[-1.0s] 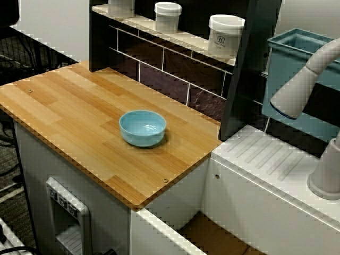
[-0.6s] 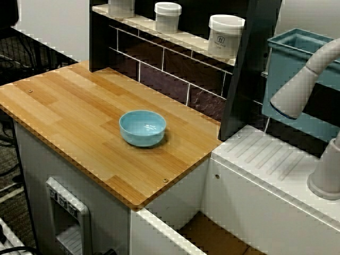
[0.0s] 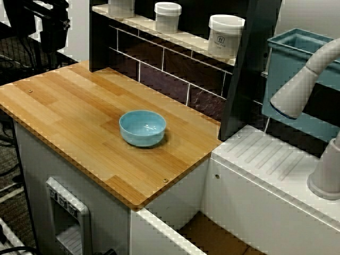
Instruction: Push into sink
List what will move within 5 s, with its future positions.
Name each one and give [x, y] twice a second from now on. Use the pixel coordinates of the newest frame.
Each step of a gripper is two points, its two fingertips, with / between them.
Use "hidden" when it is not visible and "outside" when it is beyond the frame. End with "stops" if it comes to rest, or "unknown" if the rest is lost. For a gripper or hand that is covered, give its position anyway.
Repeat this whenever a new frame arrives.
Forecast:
light blue bowl: [142, 128] [142, 128] [142, 128] [142, 128] [142, 128] [142, 128] [142, 128] [146, 130] [183, 177] [219, 232] [229, 246]
black robot gripper: [23, 36]/[49, 52] [36, 37]/[60, 50] [49, 40]/[73, 53] [54, 51]/[77, 64] [52, 61]/[76, 74] [72, 79]/[96, 94] [84, 86]/[107, 100] [96, 101]/[119, 117] [121, 127]/[145, 146] [146, 144]/[170, 165] [152, 148]/[176, 171]

